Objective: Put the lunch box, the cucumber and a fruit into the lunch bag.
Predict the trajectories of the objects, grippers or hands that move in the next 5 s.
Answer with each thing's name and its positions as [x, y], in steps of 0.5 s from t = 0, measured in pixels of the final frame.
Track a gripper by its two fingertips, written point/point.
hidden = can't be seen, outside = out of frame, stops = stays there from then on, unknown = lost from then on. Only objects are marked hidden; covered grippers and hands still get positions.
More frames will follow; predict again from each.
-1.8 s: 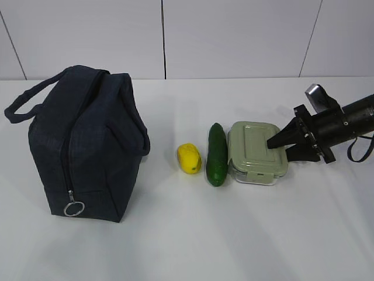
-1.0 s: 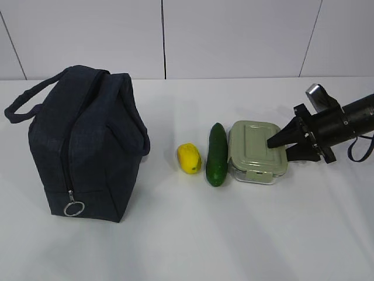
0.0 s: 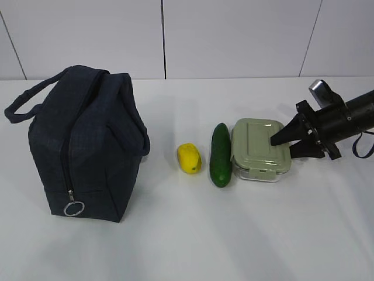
navy lunch bag: [85, 143] [85, 143] [85, 143] [85, 143] [85, 143] [85, 143] [85, 143] [85, 143] [85, 143] [85, 139] [90, 112]
green-lidded lunch box: [261, 149] [263, 140] [266, 130] [267, 116] [250, 93] [225, 68] [201, 57] [183, 50] [168, 50] [154, 49] [145, 50]
robot's left gripper: outside outside outside outside outside outside outside outside/[13, 104] [39, 106]/[58, 103] [65, 104]/[66, 104] [78, 69]/[78, 69]
robot's right gripper: [273, 143]/[282, 153] [275, 142]/[284, 152] [277, 130]/[286, 141] [281, 110]/[290, 122] [268, 87]/[277, 101] [242, 58]/[250, 75] [217, 49]/[224, 68] [201, 43]/[209, 64] [192, 40]/[199, 61] [177, 43]/[185, 64] [169, 44]/[178, 64]

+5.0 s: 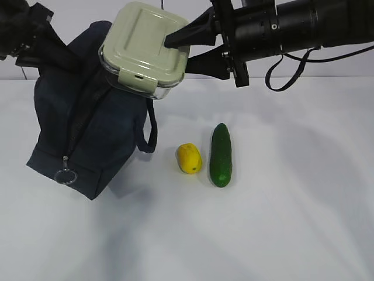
navy lunch bag: [90, 112] [73, 98] [78, 102] [100, 96] [105, 104] [104, 116] [104, 122] stops
green-lidded lunch box: [145, 50] [144, 82] [121, 89] [128, 81] [131, 90] [127, 108] [125, 118] [124, 121] [123, 122] [123, 122] [120, 131]
robot's left gripper: [78, 69]/[78, 69] [79, 48]/[79, 48] [87, 48]/[87, 48] [106, 40]/[107, 40] [114, 49]/[114, 49] [114, 72]/[114, 72] [115, 77]/[115, 77] stops
robot's right gripper: [169, 44]/[178, 64] [166, 77]/[175, 95] [140, 83]/[148, 102] [141, 74]/[150, 92] [139, 84]/[149, 100] [133, 101]/[143, 116] [134, 110]/[143, 124] [134, 119]/[143, 133] [133, 119]/[143, 135] [133, 119]/[143, 135] [129, 112]/[140, 132]

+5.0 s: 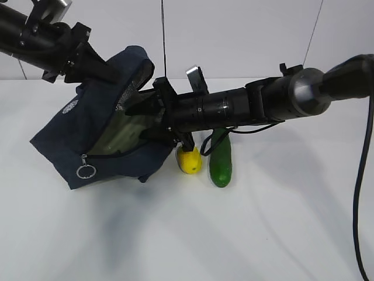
navy lunch bag: [103, 123] [103, 124] [100, 122] [94, 122] [96, 124] stops
green-lidded lunch box: [119, 132] [117, 135] [115, 134] [107, 130] stops
green cucumber: [221, 155] [221, 155] [221, 155] [221, 155] [221, 155] [221, 155] [221, 155] [221, 155] [221, 155] [222, 156] [219, 142]
robot's left gripper: [116, 80]/[116, 79] [116, 80]/[116, 79] [105, 78]/[105, 78] [77, 86]/[78, 85] [73, 93]/[73, 92] [71, 96]/[71, 96] [69, 98]/[70, 98] [69, 98]/[69, 98] stops
robot's right gripper: [129, 112]/[140, 132] [122, 105]/[131, 127] [126, 104]/[137, 125] [153, 118]/[172, 131] [204, 116]/[229, 118] [199, 125]/[223, 129] [206, 140]/[229, 141] [207, 146]/[230, 147] [209, 156]/[231, 156] [212, 157]/[230, 157] [214, 150]/[231, 150]

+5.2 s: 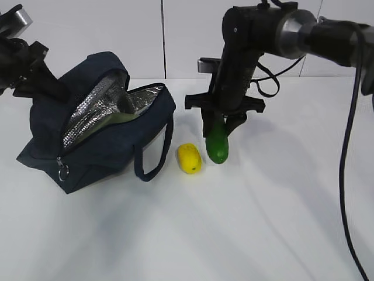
navy lunch bag: [96, 125] [96, 124] [96, 124] [96, 123] [96, 122] [96, 122] [96, 123] [85, 121] [77, 120] stops
green cucumber: [217, 134] [178, 124] [140, 114] [123, 106] [117, 103] [103, 115] [100, 115] [86, 113] [79, 110] hidden hidden
robot's left gripper: [65, 100]/[65, 99] [64, 100]/[65, 99] [64, 99]/[65, 99] [72, 92]/[72, 92] [76, 86]/[77, 86] [77, 86]/[77, 86] [71, 90]/[72, 90] [44, 95]/[44, 94] [38, 95]/[39, 95] [33, 100]/[33, 99] [32, 100]/[32, 100]
robot's right gripper: [208, 134]/[224, 134] [151, 92]/[167, 101] [118, 93]/[133, 107] [108, 92]/[121, 107] [111, 87]/[126, 104] [102, 86]/[121, 108] [112, 92]/[131, 105] [140, 60]/[161, 69] [168, 106]/[190, 106] [178, 129]/[200, 128] [180, 154]/[204, 152]

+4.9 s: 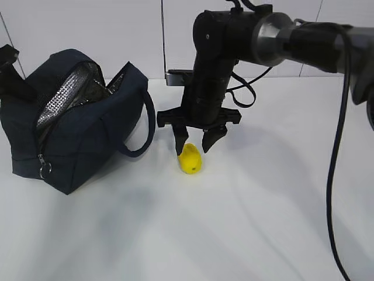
yellow lemon: [189, 158] [189, 158] [189, 158] [189, 158] [183, 148] [147, 111] [109, 84] [97, 81] [85, 91] [77, 108] [77, 109]
robot's right gripper: [180, 150]/[203, 148] [179, 159]/[204, 157] [176, 158]/[201, 156] [177, 160]/[200, 158] [182, 160]/[199, 159] [139, 109]/[157, 113] [88, 52]/[106, 65] [83, 54]/[99, 68] [77, 67]/[102, 87] [59, 63]/[83, 88] [47, 39]/[68, 71]

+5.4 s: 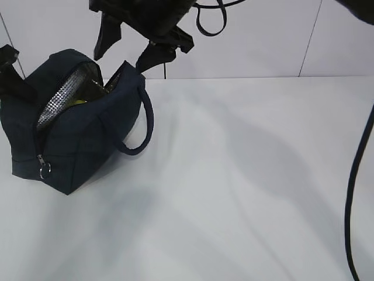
navy lunch bag: [74, 121] [74, 122] [75, 122] [75, 122] [75, 122] [75, 122] [82, 122] [121, 112] [155, 110] [176, 118] [193, 125]
green-lidded lunch box: hidden hidden hidden hidden [86, 132] [87, 132] [96, 128] hidden hidden hidden hidden
yellow lemon: [77, 109] [78, 110] [78, 110] [79, 111] [79, 113] [80, 114] [81, 113] [120, 106] [154, 105] [174, 110] [191, 114]
robot's left gripper: [32, 100]/[33, 100] [34, 101]/[35, 101] [36, 100]/[37, 99] [39, 97]/[39, 97] [39, 98]/[40, 97] [41, 96]/[41, 95] [57, 93]/[57, 93] [97, 87]/[97, 86] [143, 76]/[143, 76] [157, 96]/[158, 96] [153, 104]/[164, 92]
robot's right gripper: [103, 57]/[138, 69] [109, 97]/[142, 106] [103, 103]/[134, 113] [106, 109]/[138, 119] [107, 117]/[139, 127] [114, 119]/[134, 125] [134, 121]/[134, 121] [157, 77]/[158, 77] [200, 93]/[200, 93] [212, 85]/[212, 85] [203, 87]/[221, 80]

